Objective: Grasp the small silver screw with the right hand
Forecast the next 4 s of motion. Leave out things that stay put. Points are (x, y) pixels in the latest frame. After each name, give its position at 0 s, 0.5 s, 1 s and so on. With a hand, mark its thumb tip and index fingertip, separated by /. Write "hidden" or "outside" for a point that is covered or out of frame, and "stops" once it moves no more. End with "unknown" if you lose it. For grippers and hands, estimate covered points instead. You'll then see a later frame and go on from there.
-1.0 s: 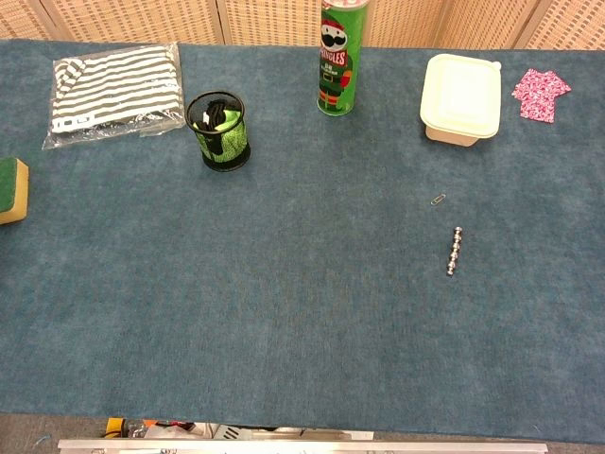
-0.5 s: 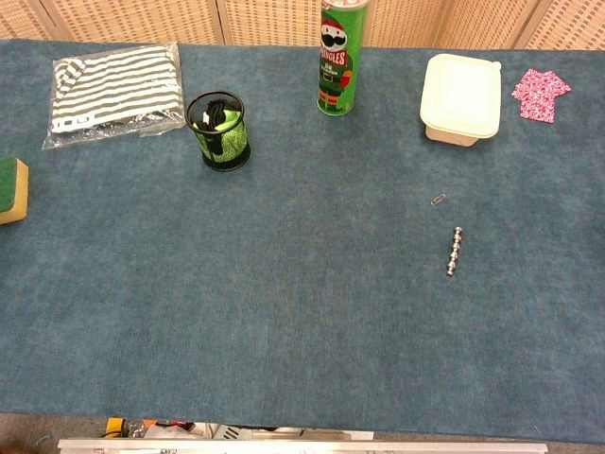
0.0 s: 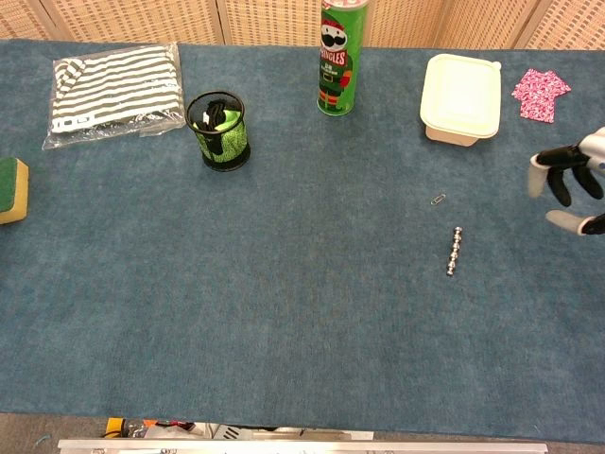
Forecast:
small silver beaded screw: (455, 251) (455, 251) (455, 251) (455, 251) (455, 251) (456, 252) (463, 253) (470, 247) (457, 223)
right robot hand: (548, 216)/(534, 195) (479, 252)/(461, 236) (467, 270)/(448, 256) (460, 272)/(445, 260) (453, 273)/(443, 263) (454, 273)/(445, 263) (454, 272)/(449, 264) (458, 265)/(456, 255) (473, 227)/(472, 217)

